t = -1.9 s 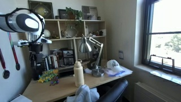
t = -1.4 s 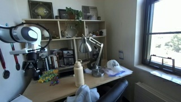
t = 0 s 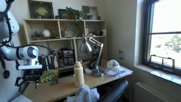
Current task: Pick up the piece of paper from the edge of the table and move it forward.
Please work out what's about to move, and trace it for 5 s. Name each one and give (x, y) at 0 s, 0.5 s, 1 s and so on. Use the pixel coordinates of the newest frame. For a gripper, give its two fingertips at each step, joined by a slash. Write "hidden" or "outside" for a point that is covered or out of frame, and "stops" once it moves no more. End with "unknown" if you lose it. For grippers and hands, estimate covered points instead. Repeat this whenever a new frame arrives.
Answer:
white piece of paper: (21, 101) (21, 101) (21, 101) (21, 101) (21, 101) (21, 101) (21, 101) (21, 101) (20, 101) (23, 96) (28, 88)
gripper: (35, 89)/(21, 91) (27, 99)/outside outside outside (13, 101)/outside (18, 101)/outside outside outside outside outside (18, 96)/(17, 96)

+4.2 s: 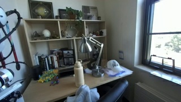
white piece of paper: (20, 100) (25, 93) (30, 85) (35, 77) (41, 72) (48, 67) (49, 69) (52, 69) (55, 70) (57, 70) (57, 70)
gripper: outside (16, 101)/outside (22, 90)/(21, 90) (33, 77)/(33, 77) (41, 68)/(41, 68) (46, 66)/(46, 67) (48, 69)/(47, 69) (51, 69)/(50, 69) (53, 70)/(53, 70) (53, 69)/(50, 72) (44, 67)/(38, 72)

